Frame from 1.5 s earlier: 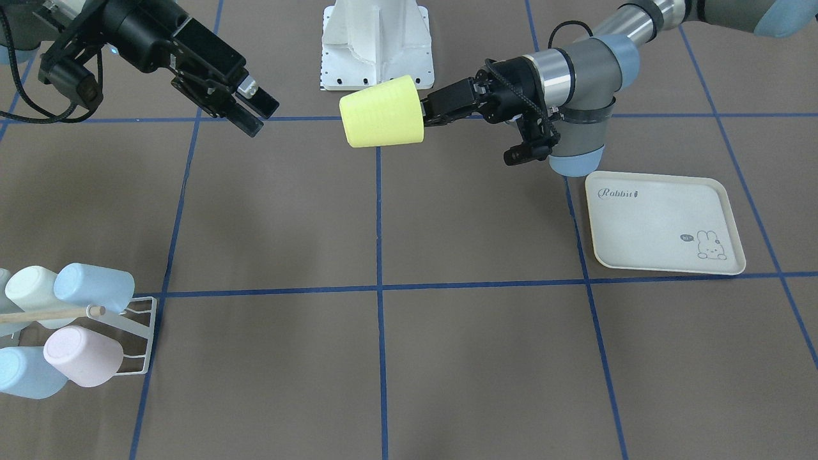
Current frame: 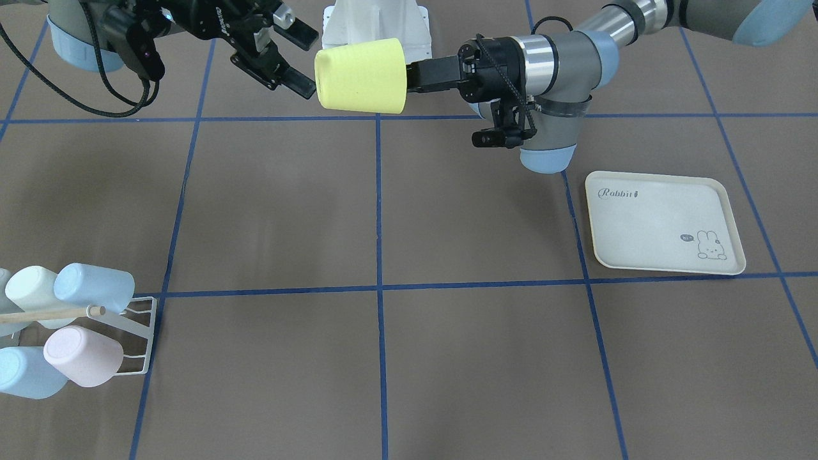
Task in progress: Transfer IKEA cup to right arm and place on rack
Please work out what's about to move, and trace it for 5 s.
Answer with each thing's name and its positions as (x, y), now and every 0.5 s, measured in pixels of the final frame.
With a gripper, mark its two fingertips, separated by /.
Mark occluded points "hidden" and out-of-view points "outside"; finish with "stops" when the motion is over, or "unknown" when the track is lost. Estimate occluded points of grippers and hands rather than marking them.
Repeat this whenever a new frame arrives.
yellow plastic cup: (362, 77) (349, 70) (336, 62) (329, 59) (320, 58) (301, 60) (257, 69) hidden hidden hidden hidden
robot's left gripper: (362, 78)/(362, 78) (349, 71)/(349, 71) (344, 69)/(345, 68) (339, 65)/(339, 64) (336, 62)/(336, 62) (337, 64)/(346, 57) (349, 74)/(365, 62) (356, 90)/(372, 79) (363, 113)/(379, 105) (364, 122)/(380, 116) (362, 125)/(376, 116)
robot's right gripper: (315, 45)/(314, 91) (315, 44)/(314, 91) (315, 44)/(315, 91) (321, 46)/(319, 91) (323, 53)/(322, 86) (303, 52)/(304, 85) (241, 75)/(248, 106) (125, 233)/(125, 245) outside outside outside

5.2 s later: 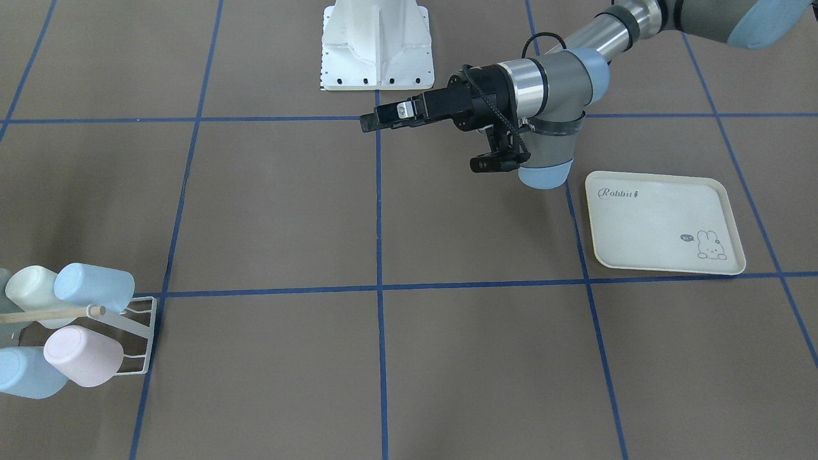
robot's left gripper: (362, 125)/(376, 116) (361, 125)/(375, 116) (361, 124)/(375, 116) (360, 123)/(374, 115) (359, 122)/(373, 113) (360, 122)/(374, 113) (387, 167)/(382, 149) (568, 253)/(553, 231) (787, 309)/(745, 285) outside outside

